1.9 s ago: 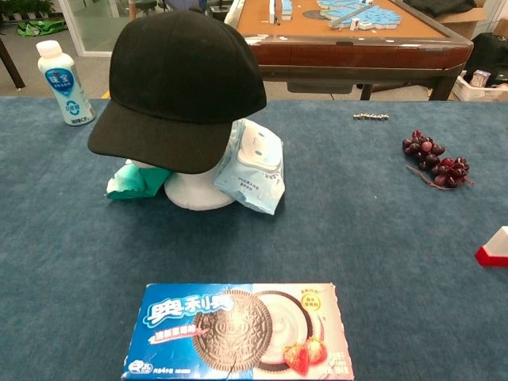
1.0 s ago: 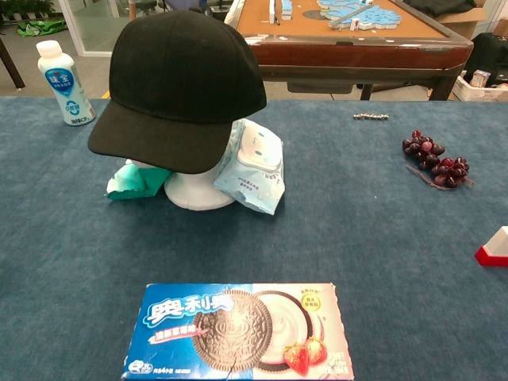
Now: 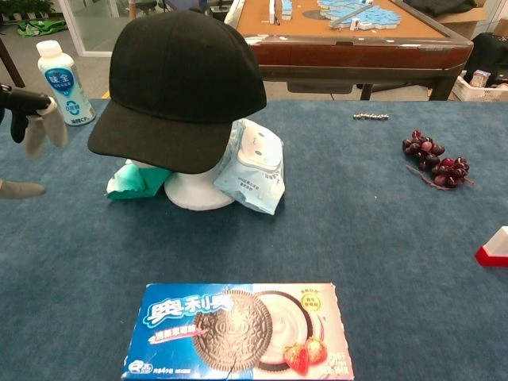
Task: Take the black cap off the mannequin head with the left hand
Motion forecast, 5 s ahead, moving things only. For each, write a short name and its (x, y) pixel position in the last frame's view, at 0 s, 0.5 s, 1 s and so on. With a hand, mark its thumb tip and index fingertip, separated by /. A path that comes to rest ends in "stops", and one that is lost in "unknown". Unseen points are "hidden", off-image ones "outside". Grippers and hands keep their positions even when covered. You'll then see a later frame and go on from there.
black baseball cap: (178, 92) (178, 92) (179, 93) (180, 93) (182, 94) (182, 92) (184, 87) (185, 86) (184, 76) stops
left robot hand: (45, 190)/(62, 145) (80, 189)/(94, 144) (96, 179)/(110, 136) (113, 183)/(131, 139) (132, 181)/(149, 138) (141, 172)/(155, 127) (149, 160)/(158, 110) (150, 160)/(168, 99) (147, 145)/(163, 104) (142, 136)/(150, 116) (140, 135)/(145, 120)

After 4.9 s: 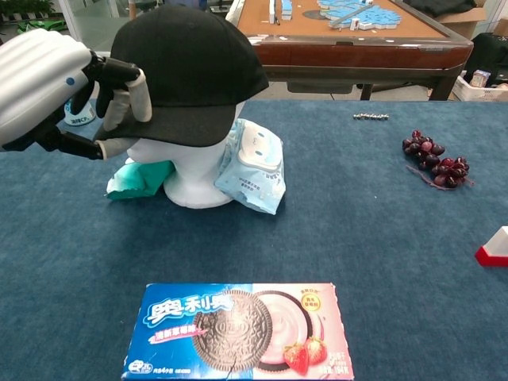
black baseball cap: (182, 75) (182, 75) (193, 58) (194, 49) (189, 49) (189, 46) (189, 44) (190, 42) (192, 35) (191, 29) (188, 26)
left robot hand: (141, 137)/(145, 121) (136, 131)/(142, 116) (150, 101)/(154, 87) (157, 80)/(161, 68) (169, 57)/(170, 41) (172, 56)/(173, 44) (177, 34)/(177, 21) (181, 13)/(180, 3) (187, 0)/(186, 0) (189, 0)/(188, 0) outside

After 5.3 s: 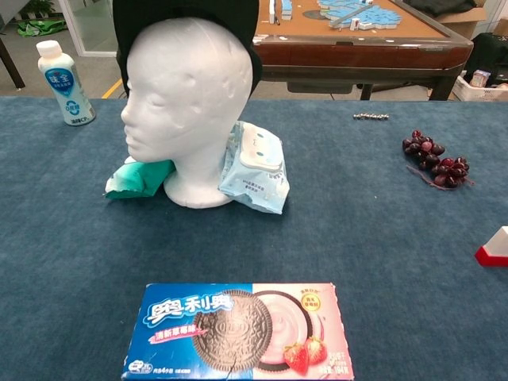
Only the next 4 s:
black baseball cap: (187, 24) (183, 21) (175, 19) (138, 22) (63, 36) (12, 84) (2, 125) (0, 168) (0, 189)

